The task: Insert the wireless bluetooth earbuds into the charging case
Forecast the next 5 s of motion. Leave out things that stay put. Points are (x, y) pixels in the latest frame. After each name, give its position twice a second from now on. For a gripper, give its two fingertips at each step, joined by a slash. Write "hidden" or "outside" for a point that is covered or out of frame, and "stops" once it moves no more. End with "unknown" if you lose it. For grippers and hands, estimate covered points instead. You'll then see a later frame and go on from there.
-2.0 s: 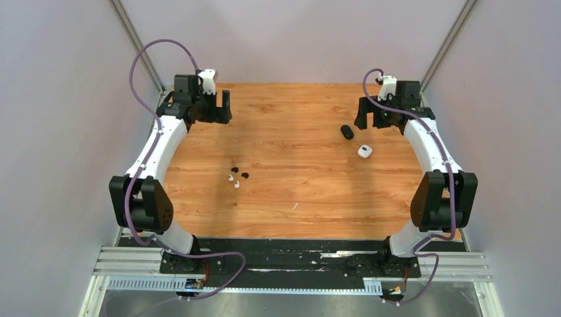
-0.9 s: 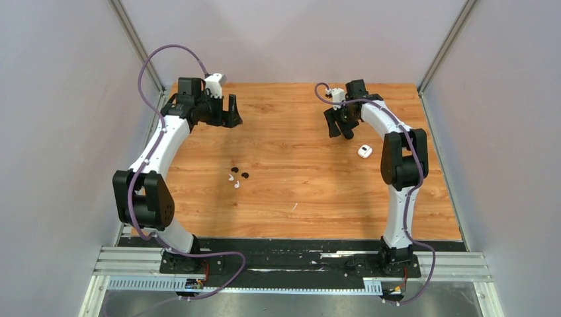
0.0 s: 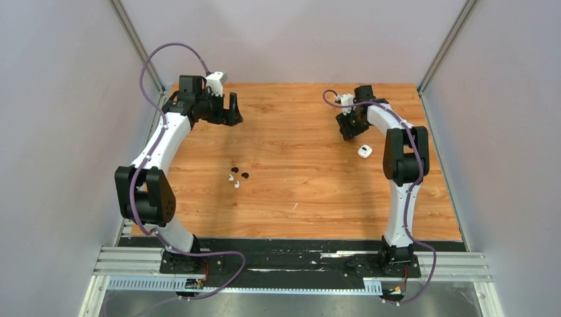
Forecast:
black charging case: (347, 132) (335, 132) (303, 117) (295, 128) (294, 129) (294, 127) (297, 119) (292, 119) (286, 126) stops
robot's left gripper: (224, 116)/(243, 120) (233, 109)/(249, 119) (275, 102)/(273, 125) (291, 111)/(286, 125) (292, 124)/(285, 136) (294, 128)/(291, 134) (292, 123)/(292, 123) (284, 121)/(284, 123) (280, 127)/(280, 129) (282, 126)/(282, 128) (282, 120)/(283, 130)
robot's right gripper: (346, 139)/(354, 135) (336, 139)/(340, 136) (309, 126)/(308, 120) (302, 137)/(300, 130) (301, 137)/(299, 129) (301, 138)/(299, 130) (305, 128)/(304, 119) (307, 111)/(309, 98) (292, 127)/(292, 117) (289, 129)/(289, 119) (288, 126)/(288, 124)

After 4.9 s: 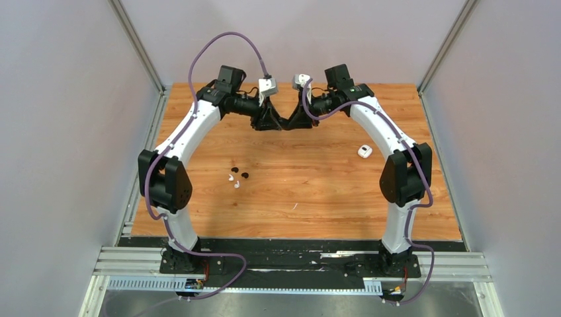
black charging case: (284, 124) (285, 120) (287, 116) (288, 113) (288, 114) (289, 112) (287, 118) (285, 125) (283, 130) stops
robot's left gripper: (281, 120)/(283, 129) (285, 121)/(286, 127) (287, 119)/(287, 123) (287, 118)/(287, 122) (287, 119)/(288, 123) (288, 117)/(289, 121) (280, 118)/(285, 127) (275, 110)/(282, 116) (278, 119)/(283, 122) (282, 124)/(286, 127) (284, 126)/(286, 127)
robot's right gripper: (288, 127)/(288, 124) (290, 122)/(290, 120) (290, 120)/(291, 116) (296, 109)/(299, 105) (296, 113)/(297, 109) (295, 113)/(296, 112) (297, 115)/(297, 114) (295, 128)/(295, 126) (290, 129)/(291, 127) stops

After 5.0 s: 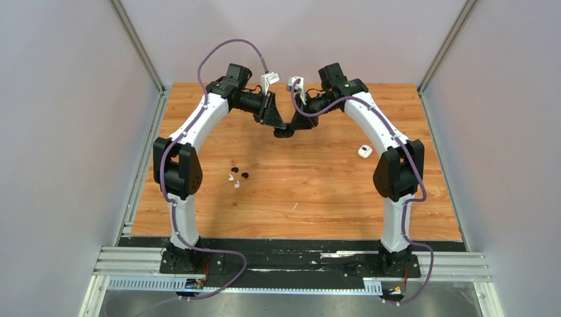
black charging case: (283, 130) (283, 130) (282, 131) (282, 131) (282, 131) (281, 131) (266, 129) (238, 134) (220, 147) (208, 148) (207, 150)
robot's left gripper: (284, 126)/(286, 127) (284, 125)/(287, 127) (284, 125)/(287, 125) (284, 125)/(286, 125) (284, 125)/(285, 125) (283, 124)/(284, 125) (272, 121)/(273, 121) (241, 128)/(244, 129) (221, 140)/(224, 140) (206, 139)/(210, 139) (205, 142)/(209, 142)
robot's right gripper: (290, 129)/(290, 127) (290, 129)/(290, 127) (289, 130)/(289, 128) (289, 130)/(289, 128) (289, 130)/(289, 128) (291, 129)/(292, 124) (301, 123)/(303, 115) (290, 140)/(292, 134) (261, 159)/(263, 153) (250, 169)/(253, 165) (247, 170)/(251, 166)

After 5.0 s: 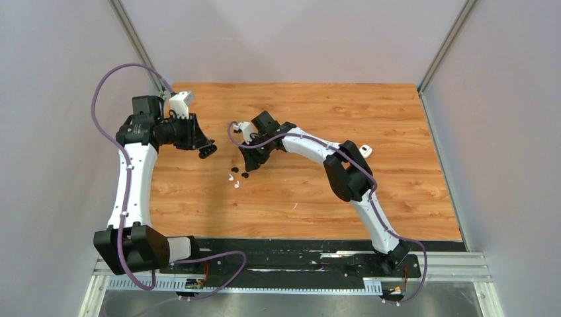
black charging case: (207, 151) (207, 151) (208, 152) (208, 153) (220, 153) (245, 149) (257, 148) stops
black earbud 1: (245, 175) (245, 175) (245, 176) (244, 177) (256, 155) (257, 148) (259, 149) hidden hidden hidden hidden
robot's left gripper: (205, 142)/(209, 142) (205, 143)/(209, 143) (206, 144)/(210, 144) (206, 145)/(210, 145) (214, 144)/(217, 145) (250, 141)/(252, 142) (257, 139)/(259, 139) stops
robot's right gripper: (247, 171)/(251, 166) (246, 174)/(250, 169) (244, 176)/(247, 173) (244, 175)/(244, 174) (262, 152)/(262, 152) (258, 150)/(258, 149) (254, 153)/(253, 152) (255, 150)/(254, 149) (255, 151)/(255, 150) (253, 155)/(253, 154) (253, 156)/(251, 150)

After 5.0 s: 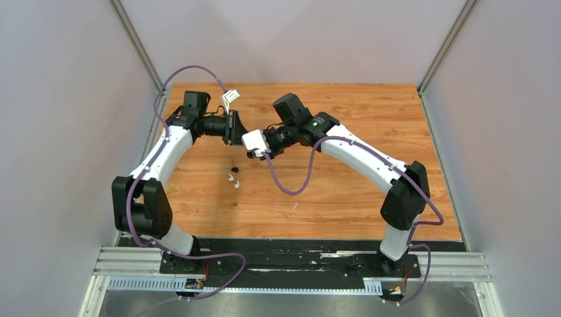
black charging case: (256, 151) (255, 151) (222, 148) (213, 151) (212, 153) (212, 153) (213, 152) (214, 148) (215, 143) stops
black earbud 1: hidden (259, 151) (227, 148) (217, 151) (215, 153) (216, 153) (217, 152) (217, 148) (218, 143) stops
black earbud 2: (235, 170) (235, 170) (235, 170) (235, 170) (235, 170) (235, 170) (235, 170) hidden (316, 172) (309, 168) (309, 168)
robot's left gripper: (257, 143)/(258, 143) (255, 143)/(256, 143) (221, 140)/(224, 141) (209, 142)/(212, 142) (209, 144)/(212, 144) (209, 145)/(213, 144) (210, 144)/(213, 144) (211, 140)/(214, 139) (211, 135)/(214, 134) stops
robot's right gripper: (254, 156)/(251, 150) (263, 128)/(264, 115) (279, 136)/(283, 130) (246, 163)/(245, 157) (241, 172)/(240, 166) (239, 174)/(238, 167) (236, 171)/(235, 168) (273, 167)/(274, 165) (313, 172)/(316, 171) (308, 157)/(314, 157) (310, 163)/(311, 155)

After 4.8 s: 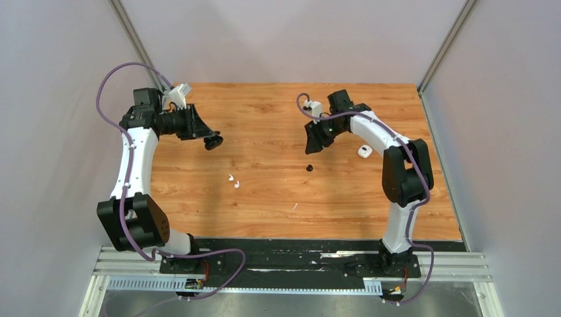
black charging case: (213, 142) (212, 144) (212, 145) (212, 145) (213, 145) (213, 146) (213, 147) (213, 147) (213, 147) (215, 148) (240, 153)
robot's left gripper: (210, 133)/(213, 133) (209, 134)/(212, 134) (210, 137)/(213, 137) (210, 137)/(213, 137) (210, 137)/(213, 137) (211, 138)/(214, 138) (211, 139)/(214, 138) (211, 139)/(214, 138) (211, 139)/(214, 138) (211, 139)/(214, 138) (241, 145)/(243, 146)
robot's right gripper: (306, 153)/(311, 149) (312, 175)/(310, 170) (308, 171)/(305, 167) (308, 169)/(306, 165) (312, 171)/(310, 168) (312, 168)/(310, 165) (312, 170)/(310, 166) (310, 167)/(307, 164) (309, 163)/(308, 162) (301, 158)/(301, 158) (297, 157)/(296, 156)

